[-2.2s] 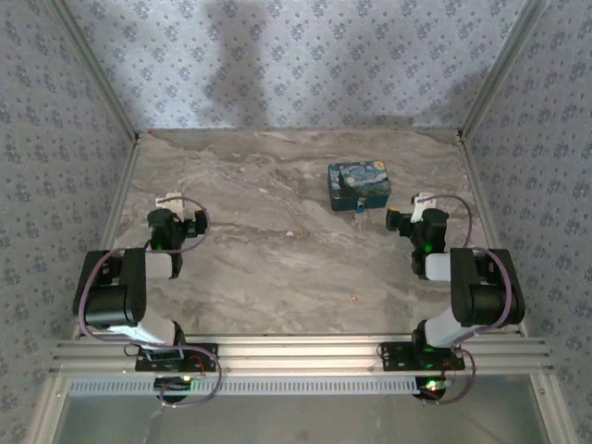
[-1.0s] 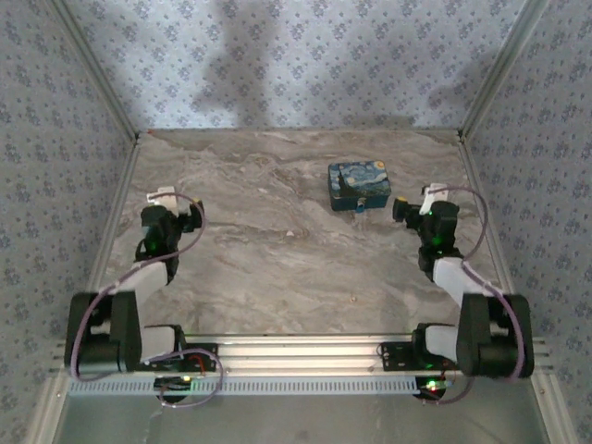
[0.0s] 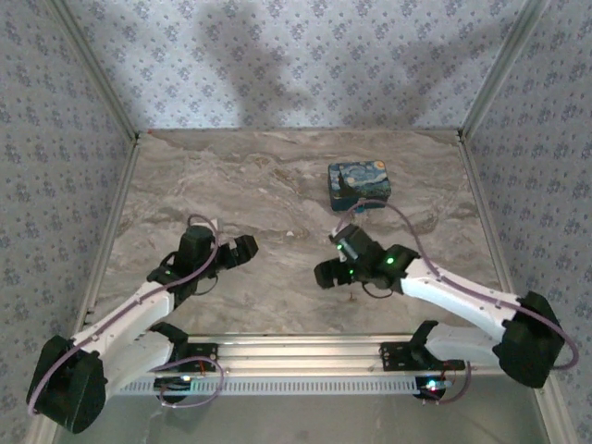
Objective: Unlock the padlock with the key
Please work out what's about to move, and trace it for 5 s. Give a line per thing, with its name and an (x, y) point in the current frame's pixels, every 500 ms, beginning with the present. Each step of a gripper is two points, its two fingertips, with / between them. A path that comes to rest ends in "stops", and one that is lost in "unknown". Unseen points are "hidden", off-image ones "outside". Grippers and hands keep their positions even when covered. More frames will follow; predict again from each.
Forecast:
small silver key: (352, 299) hidden hidden hidden hidden hidden hidden (324, 228) (318, 230) (312, 231) (307, 230)
robot's left gripper: (230, 252)/(254, 242) (231, 252)/(255, 242) (235, 254)/(259, 244) (236, 252)/(260, 242) (236, 252)/(260, 242) (236, 252)/(260, 242) (246, 240)/(266, 228) (266, 229)/(278, 220) (297, 224)/(307, 221) (306, 225)/(313, 224) (309, 225)/(311, 224)
robot's right gripper: (321, 273)/(348, 264) (334, 293)/(354, 288) (345, 300)/(359, 297) (348, 301)/(357, 298) (350, 303)/(355, 301) (352, 301)/(353, 301) (350, 271)/(351, 271) (334, 231)/(335, 230) (320, 233)/(321, 233) (317, 234)/(317, 233) (315, 233)/(315, 233)

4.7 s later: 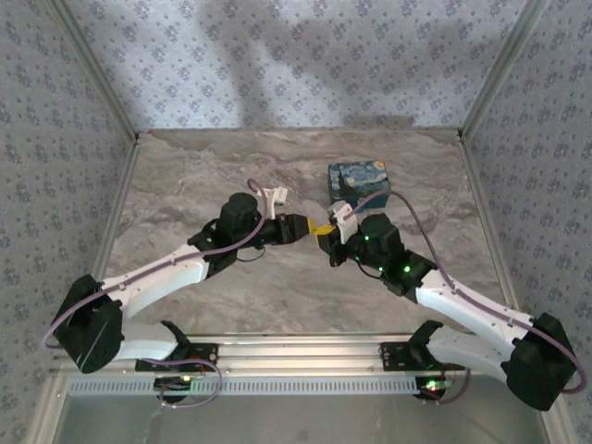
small silver key: (311, 230) (304, 229) (297, 228) (296, 229) (295, 230) (293, 230) (300, 229) (352, 217) hidden hidden hidden
robot's left gripper: (308, 225)/(313, 224) (308, 224)/(308, 224) (291, 220)/(291, 220) (292, 226)/(292, 226) (292, 226)/(292, 226) (292, 225)/(292, 225) (287, 215)/(293, 217) (289, 198)/(309, 197) (313, 187)/(334, 183) (318, 194)/(338, 189) (316, 197)/(335, 193)
robot's right gripper: (316, 233)/(316, 233) (315, 232)/(316, 232) (320, 230)/(329, 223) (297, 238)/(302, 231) (294, 238)/(297, 233) (293, 237)/(294, 235) (304, 233)/(304, 232) (357, 224)/(358, 224) (372, 232)/(373, 232) (373, 234)/(374, 234) (374, 237)/(375, 237)

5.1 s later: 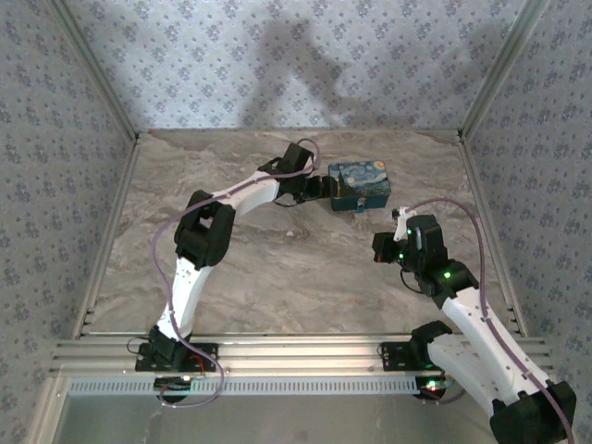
Starry Night tin box: (359, 186) (343, 195) (310, 197) (299, 201) (290, 203) (290, 203) (289, 205) (290, 213) (297, 213) stops
small blue padlock: (360, 208) (336, 218) (319, 218) (306, 223) (296, 227) (296, 227) (294, 228) (286, 236) stops
robot's left gripper: (315, 198)/(334, 193) (296, 201)/(314, 196) (273, 217)/(291, 211) (247, 222)/(267, 216) (287, 187)/(309, 190) (310, 192)/(330, 197) (312, 202)/(331, 207) (310, 220)/(329, 228) (310, 222)/(330, 229) (262, 219)/(283, 222) (257, 229)/(275, 234)
robot's right gripper: (375, 237)/(375, 237) (374, 239)/(375, 239) (369, 240)/(370, 240) (364, 237)/(364, 237) (370, 234)/(371, 234) (375, 238)/(375, 238) (378, 241)/(379, 241) (379, 239)/(380, 239) (370, 238)/(371, 238) (336, 225)/(336, 225) (309, 212)/(309, 213)

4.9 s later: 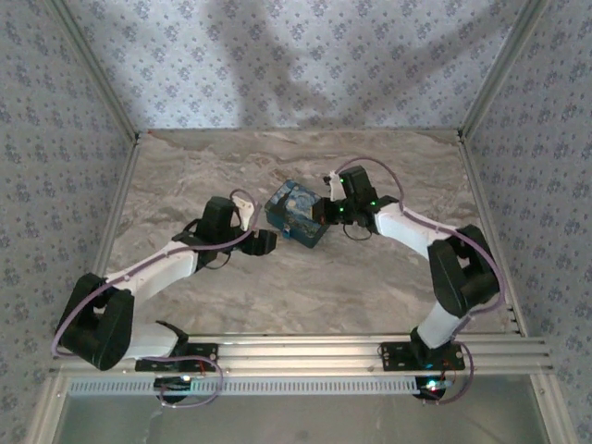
small silver key: hidden hidden hidden hidden hidden hidden hidden hidden (319, 245) (312, 255) (311, 255)
small blue padlock: (286, 234) (286, 234) (286, 234) hidden hidden hidden hidden hidden hidden hidden (304, 247)
robot's left gripper: (255, 233)/(275, 238) (264, 232)/(278, 236) (270, 232)/(282, 236) (281, 231)/(292, 236) (284, 232)/(293, 236) (286, 233)/(293, 236) (289, 233)/(295, 235) (292, 236)/(297, 237) (295, 241)/(299, 240) (296, 244)/(300, 243) (298, 246)/(302, 244)
robot's right gripper: (312, 213)/(312, 213) (308, 212)/(308, 213) (308, 213)/(308, 213) (308, 213)/(308, 213) (308, 212)/(309, 213) (308, 212)/(308, 212) (306, 213)/(307, 213) (318, 213)/(318, 213) (325, 250)/(326, 250) (315, 262)/(316, 261) (314, 261)/(314, 261)

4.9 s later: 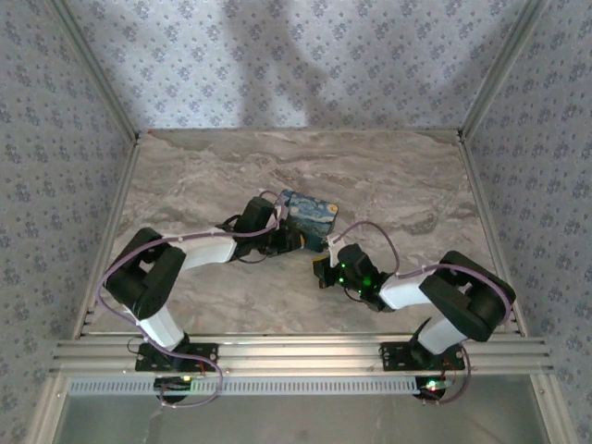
small silver key: (311, 255) (309, 253) (309, 251) (309, 250) (308, 250) (309, 250) (310, 249) (310, 246) (312, 242) (313, 238) (312, 244)
small blue padlock: (303, 247) (305, 248) (306, 247) (306, 247) (306, 246) (307, 246) (308, 245) (309, 243) (310, 238) (311, 234) (310, 241)
robot's left gripper: (298, 245)/(301, 244) (300, 245)/(304, 244) (301, 246)/(305, 244) (301, 246)/(305, 244) (301, 245)/(305, 244) (302, 245)/(305, 243) (303, 245)/(306, 244) (303, 244)/(307, 242) (305, 240)/(308, 238) (306, 236)/(310, 234) (305, 245)/(311, 242)
robot's right gripper: (313, 262)/(314, 261) (313, 259)/(313, 259) (313, 256)/(314, 256) (313, 255)/(313, 255) (312, 255)/(312, 255) (312, 255)/(313, 255) (313, 255)/(313, 254) (312, 253)/(313, 252) (312, 247)/(313, 247) (312, 241)/(313, 241) (312, 250)/(312, 250)

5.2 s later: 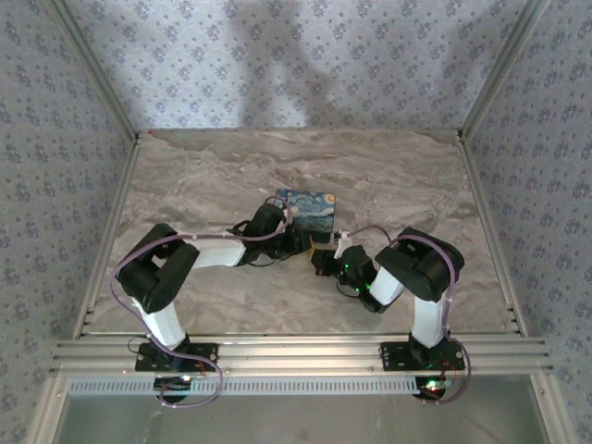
robot's right gripper: (312, 251)/(312, 251) (308, 253)/(309, 253) (307, 255)/(307, 255) (305, 254)/(305, 254) (305, 250)/(309, 253) (313, 245)/(329, 241) (306, 268)/(318, 250) (306, 267)/(316, 249) (307, 264)/(313, 253) (306, 258)/(311, 251) (310, 252)/(311, 251)

